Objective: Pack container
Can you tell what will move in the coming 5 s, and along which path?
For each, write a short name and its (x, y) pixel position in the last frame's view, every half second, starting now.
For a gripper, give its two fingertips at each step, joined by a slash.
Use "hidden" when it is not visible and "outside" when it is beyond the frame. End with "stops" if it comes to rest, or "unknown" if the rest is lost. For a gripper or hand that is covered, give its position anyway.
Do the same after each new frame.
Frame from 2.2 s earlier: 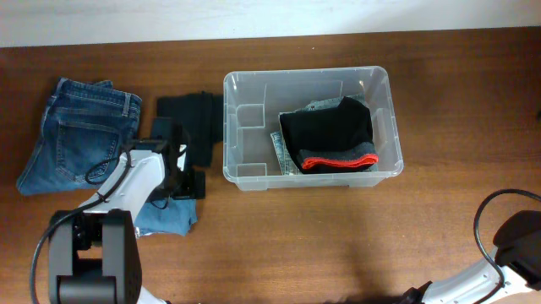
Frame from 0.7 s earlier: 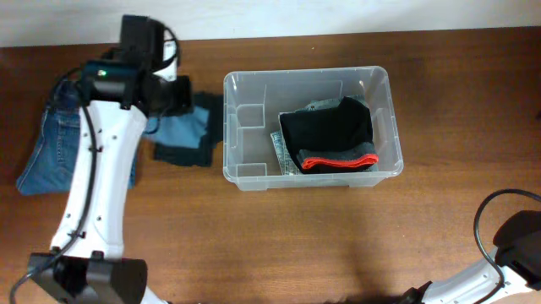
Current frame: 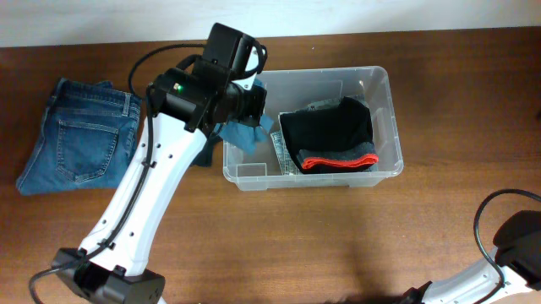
small blue cloth: (243, 121) (254, 152) (260, 156) stops
robot's left gripper: (248, 102)/(250, 103) (259, 135)/(261, 135) (262, 147)/(264, 147) (258, 150)/(266, 151) (244, 132)/(280, 136) (262, 133)/(268, 133) (264, 151)/(268, 151) (262, 163)/(265, 163) (263, 165)/(265, 166) (261, 151)/(264, 152) (273, 126)/(273, 126)

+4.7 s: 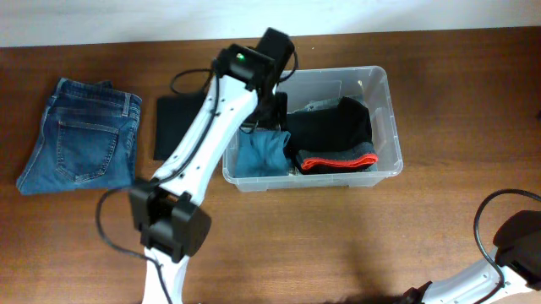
robot's left gripper: (265, 124)/(269, 124) (273, 143)/(273, 143) (275, 123)/(275, 123) (195, 84)/(204, 82) (136, 87)/(181, 71) (150, 89)/(191, 79) (154, 106)/(192, 100) (157, 119)/(193, 112) (164, 127)/(193, 121) (174, 126)/(185, 124) (170, 128)/(177, 127)

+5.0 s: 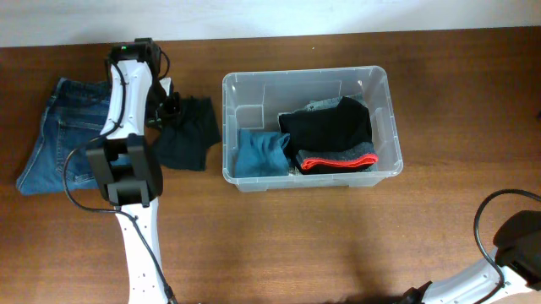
plain dark garment: (186, 134) (167, 110) (205, 104) (243, 98) (265, 100) (274, 95) (282, 91) (288, 91) (280, 104) (271, 116) (270, 123)
robot's left gripper: (170, 128)/(177, 127) (159, 98)/(167, 96) (192, 57)/(201, 56) (248, 71)/(257, 71) (259, 90)/(267, 90) (254, 101)/(262, 100) (266, 87)/(274, 86) (279, 84)/(287, 83) (276, 99)/(283, 97) (257, 110)/(264, 108) (243, 114)/(271, 110)

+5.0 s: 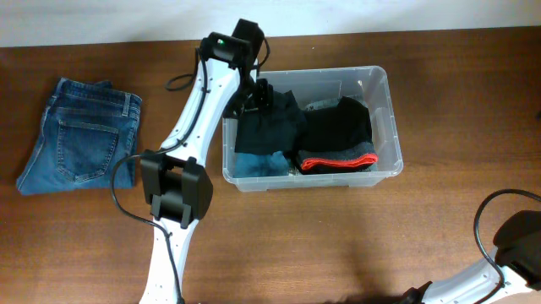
robot's left gripper: (243, 114)/(271, 110) (244, 109)/(248, 108) (262, 118)/(262, 118) (261, 139)/(261, 139) (263, 127)/(263, 127) (173, 65)/(173, 65) (122, 88)/(122, 88) (88, 153)/(88, 153) (89, 180)/(89, 180) (77, 175)/(77, 175) (57, 170)/(57, 170)

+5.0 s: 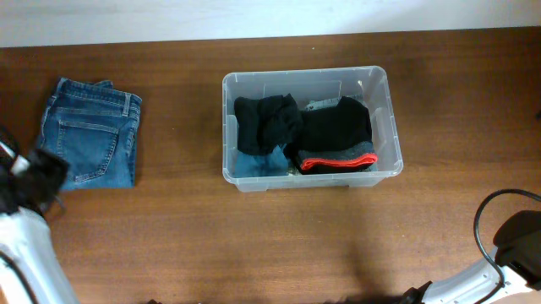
folded blue jeans: (84, 139) (84, 139) (84, 139) (84, 139) (84, 139) (84, 138) (89, 142) (92, 154) (86, 167) stops
robot's left gripper: (57, 170)/(57, 170) (93, 202)/(110, 168) (103, 199)/(112, 166) (104, 199)/(109, 165) (95, 197)/(99, 163) (93, 184)/(97, 154) (105, 176)/(105, 173) (90, 197)/(90, 192) (105, 206)/(106, 202) (113, 215)/(115, 202) (112, 223)/(117, 201)

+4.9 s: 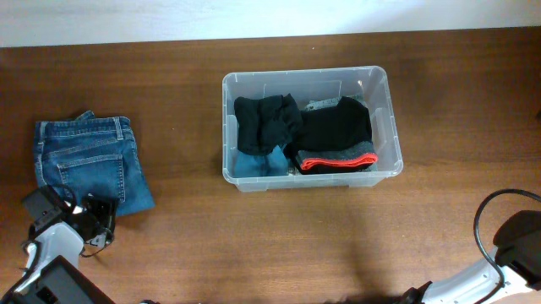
folded blue jeans: (89, 171) (89, 171) (89, 171) (88, 168) (86, 163) (90, 141) (90, 113) (150, 42) (252, 12) (298, 37) (343, 62)
robot's left gripper: (114, 222)/(118, 201) (101, 227)/(110, 196) (105, 224)/(113, 191) (106, 220)/(107, 187) (100, 198)/(99, 194) (82, 148)/(82, 145) (55, 92)/(55, 89) (143, 12)/(145, 10) outside (336, 47)/(337, 50) (341, 65)/(342, 68)

